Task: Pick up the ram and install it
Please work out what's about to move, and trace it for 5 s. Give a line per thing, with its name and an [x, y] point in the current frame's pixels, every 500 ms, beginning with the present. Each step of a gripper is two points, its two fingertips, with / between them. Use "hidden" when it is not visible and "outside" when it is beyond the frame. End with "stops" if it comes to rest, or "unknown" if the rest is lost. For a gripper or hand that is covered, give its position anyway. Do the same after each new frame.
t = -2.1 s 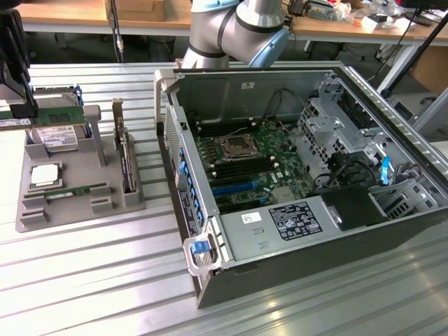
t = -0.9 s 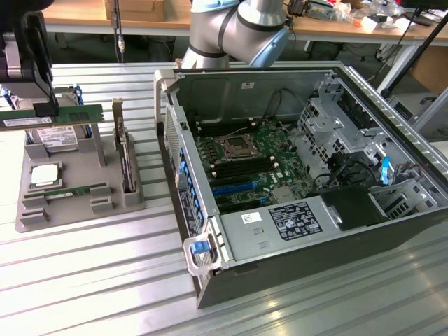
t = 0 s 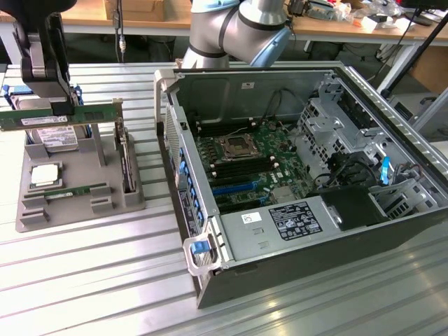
green RAM stick: [57, 117] [66, 116] [75, 116] [83, 115] [92, 114] [100, 114] [110, 113] [120, 113] [130, 112] [140, 112] [149, 111]
gripper: [67, 110]/[67, 111] [74, 110]/[74, 111] [87, 109]/[87, 110] [94, 109]/[94, 110] [103, 108]/[103, 109] [110, 108]/[110, 109] [121, 107]/[121, 108] [130, 106]/[130, 107] [139, 106]/[139, 107] [150, 105]/[151, 106] [159, 105]/[159, 106]

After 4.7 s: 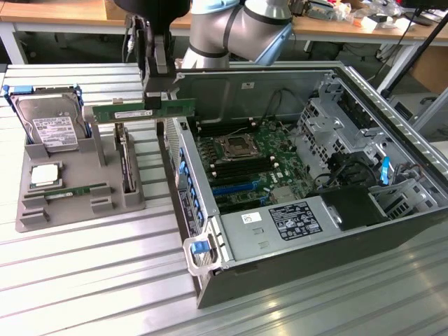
green RAM stick: [144, 111] [153, 111] [161, 110] [169, 109] [176, 109] [183, 108] [191, 108] [199, 108] [206, 107] [215, 107] [223, 106]
gripper: [154, 105]/[154, 106] [163, 104]/[164, 105] [169, 104]/[170, 105] [177, 103]/[177, 104] [183, 103]/[183, 104] [192, 103]/[193, 104] [200, 102]/[200, 103] [207, 102]/[207, 103] [214, 101]/[214, 102] [222, 101]/[222, 102] [229, 100]/[230, 101]

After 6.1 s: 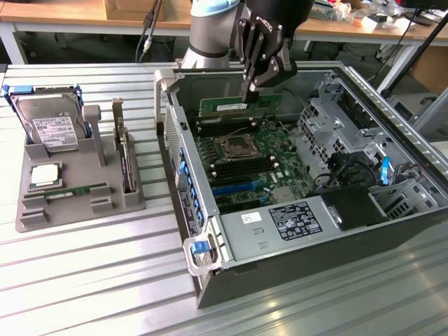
green RAM stick: [241, 105] [248, 104] [256, 104] [264, 103] [272, 102] [279, 102] [288, 101] [296, 101] [301, 100] [307, 99] [306, 100]
gripper: [248, 99]/[248, 100] [256, 99]/[256, 99] [261, 98]/[262, 99] [271, 98]/[272, 99] [279, 97]/[280, 98] [287, 97]/[288, 98] [297, 96]/[298, 97] [304, 96]/[304, 96] [313, 95]/[313, 96] stops

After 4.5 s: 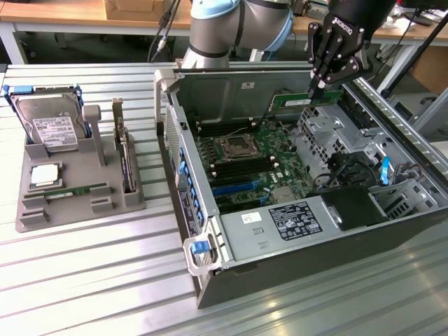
green RAM stick: [307, 99] [306, 100] [305, 102] [305, 104] [304, 106] [303, 108] [302, 109] [300, 111] [300, 113] [298, 115] [298, 117]
gripper: [313, 95]/[314, 96] [313, 96]/[313, 96] [312, 97]/[313, 98] [310, 100]/[311, 101] [310, 102]/[310, 102] [309, 103]/[310, 104] [308, 105]/[309, 105] [307, 106]/[308, 107] [306, 108]/[307, 109] [306, 110]/[306, 110] [305, 111]/[305, 112]

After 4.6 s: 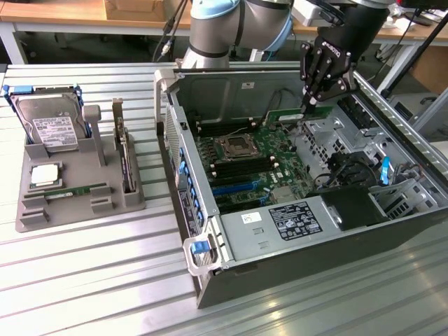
green RAM stick: [298, 116] [298, 117] [297, 118] [296, 120] [296, 121] [296, 121] [295, 122] [295, 123] [294, 125] stops
gripper: [305, 110]/[306, 111] [305, 112]/[305, 112] [304, 113]/[304, 114] [303, 114]/[304, 115] [303, 116]/[303, 116] [302, 117]/[303, 117] [302, 117]/[302, 118] [301, 118]/[302, 119] [301, 119]/[301, 120] stops

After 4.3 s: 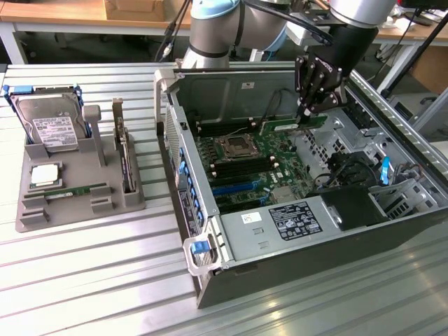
green RAM stick: [293, 125] [293, 126] [292, 128] [292, 129] [291, 130] [291, 131] [290, 132] [290, 133] stops
gripper: [300, 120]/[301, 121] [300, 122]/[300, 123] [299, 123]/[299, 124] [298, 125]/[299, 125] [297, 126]/[298, 127] [297, 127]/[297, 128] [296, 128]/[297, 129] [296, 129]/[296, 130] stops

